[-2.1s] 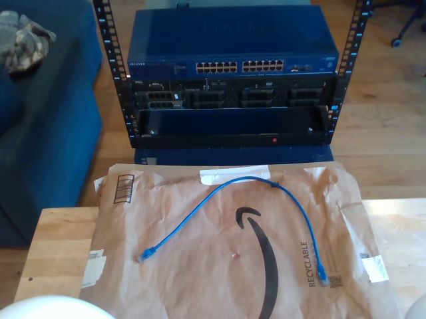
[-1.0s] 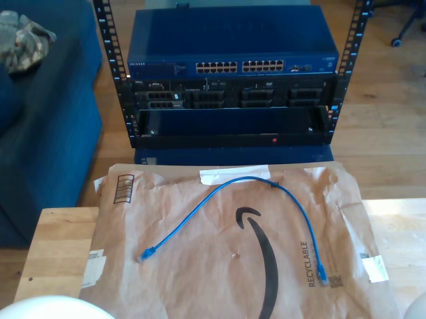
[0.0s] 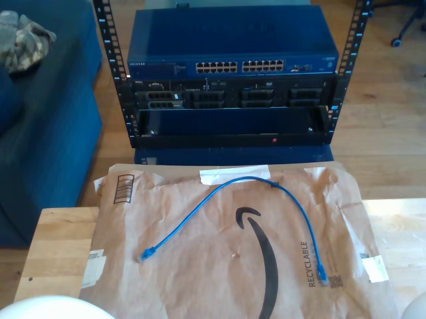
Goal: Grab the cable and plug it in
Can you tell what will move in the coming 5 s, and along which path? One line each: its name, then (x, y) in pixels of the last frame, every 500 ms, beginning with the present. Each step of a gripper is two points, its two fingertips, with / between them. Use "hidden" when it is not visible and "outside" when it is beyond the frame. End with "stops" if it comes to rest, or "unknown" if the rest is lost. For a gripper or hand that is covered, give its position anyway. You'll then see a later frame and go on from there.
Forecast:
blue ethernet cable: (240, 217) (240, 217) (240, 217) (240, 217) (240, 217) (240, 217) (241, 217) (243, 218) (299, 230) (336, 241) (324, 228)
robot's left gripper: outside outside outside outside outside outside outside outside (45, 266)/(59, 228) (152, 182)/(158, 146) (217, 141)/(220, 106)
robot's right gripper: outside outside outside (389, 212)/(424, 252) (226, 201)/(254, 233) (167, 224)/(194, 251) (164, 231)/(185, 252) (172, 239)/(174, 241) (219, 203)/(221, 205) (286, 199)/(286, 202) (276, 170)/(276, 173)

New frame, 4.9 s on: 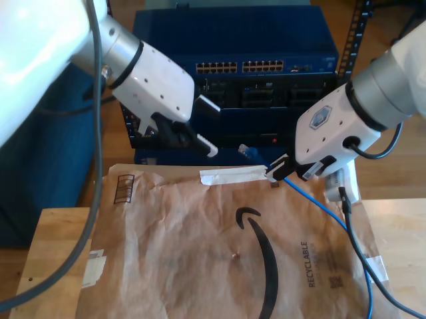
blue ethernet cable: (326, 230) (314, 221) (314, 216) (314, 212) (312, 202) (315, 197) (311, 193) (312, 195) (313, 197) (307, 198) (301, 199)
robot's left gripper: (209, 150)/(212, 115) (225, 131)/(229, 98) (240, 106)/(246, 72) (245, 87)/(253, 52) (244, 89)/(252, 54) (243, 91)/(253, 54) (244, 94)/(255, 58) (249, 92)/(256, 67) (252, 87)/(256, 73) (251, 82)/(252, 78) (251, 84)/(252, 81)
robot's right gripper: (276, 172)/(276, 175) (271, 152)/(270, 155) (274, 140)/(274, 143) (275, 135)/(275, 138) (281, 115)/(281, 118) (284, 103)/(284, 106) (284, 101)/(283, 104) (285, 103)/(284, 106) (285, 104)/(285, 107) (285, 104)/(285, 107) (300, 56)/(296, 104)

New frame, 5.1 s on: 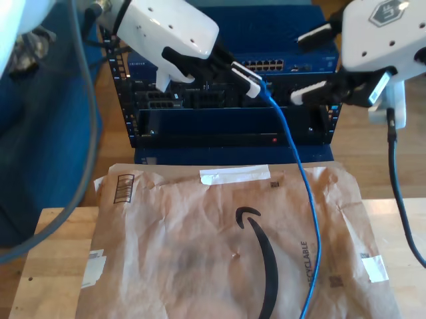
blue ethernet cable: (300, 199) (301, 190) (302, 183) (310, 177) (311, 173) (310, 172) (309, 171) (307, 171) (311, 172) (318, 171) (315, 170)
robot's left gripper: (250, 87)/(251, 83) (235, 74)/(236, 74) (232, 62)/(233, 62) (230, 53)/(233, 54) (228, 45)/(232, 47) (226, 45)/(230, 47) (226, 44)/(230, 47) (226, 45)/(230, 47) (227, 47)/(231, 49) (227, 48)/(231, 51) (204, 34)/(235, 51)
robot's right gripper: (308, 43)/(302, 94) (315, 19)/(317, 87) (317, 18)/(310, 89) (280, 22)/(272, 93) (280, 3)/(271, 80) (269, 21)/(262, 83) (263, 31)/(258, 72) (258, 37)/(253, 68) (257, 40)/(253, 64) (253, 45)/(251, 56) (253, 48)/(252, 56)

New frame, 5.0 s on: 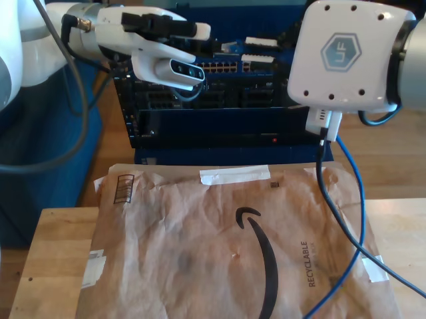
blue ethernet cable: (315, 170) (341, 183) (374, 201) (378, 209) (381, 217) (384, 223) (385, 224) (388, 229) (384, 231) (370, 228) (356, 224)
robot's left gripper: (204, 34)/(235, 51) (115, 64)/(128, 66) outside outside outside outside outside outside outside outside outside
robot's right gripper: (253, 48)/(252, 56) (287, 59)/(285, 65) (336, 79)/(334, 85) (341, 91)/(339, 97) (341, 105)/(339, 111) (343, 116)/(341, 121) (343, 116)/(341, 122) (343, 124)/(342, 129) (342, 128)/(341, 134) (340, 132)/(339, 137) (300, 126)/(299, 131)

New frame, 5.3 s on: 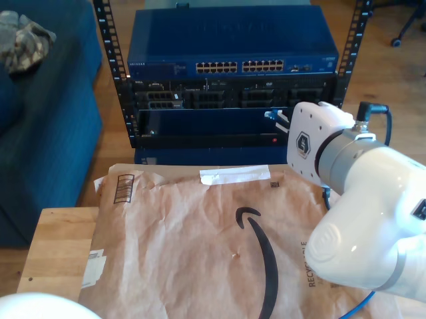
blue ethernet cable: (347, 222) (342, 226) (330, 217) (326, 201) (328, 197) (317, 189) (312, 182) (310, 176) stops
robot's right gripper: (286, 117)/(285, 122) (273, 127)/(273, 132) (267, 114)/(267, 119) (272, 92)/(272, 96) (294, 94)/(293, 98) (287, 83)/(286, 86) (286, 81)/(286, 85) (289, 75)/(288, 78) (290, 75)/(289, 78) (287, 77)/(286, 80) (285, 75)/(285, 78)

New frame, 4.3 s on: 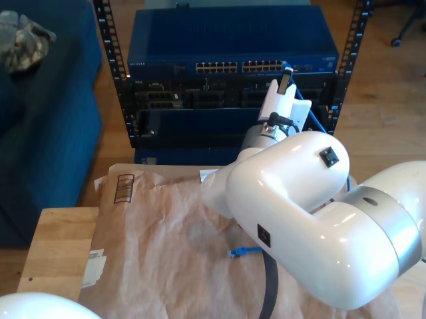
blue ethernet cable: (310, 175) (309, 174) (308, 174) (308, 173) (307, 173) (305, 174) (304, 174) stops
robot's right gripper: (289, 74)/(288, 77) (286, 76)/(286, 80) (286, 73)/(286, 77) (287, 71)/(286, 75) (284, 72)/(283, 75) (279, 66)/(278, 69) (283, 60)/(280, 70) (296, 84)/(293, 104) (386, 91)/(386, 124) outside outside

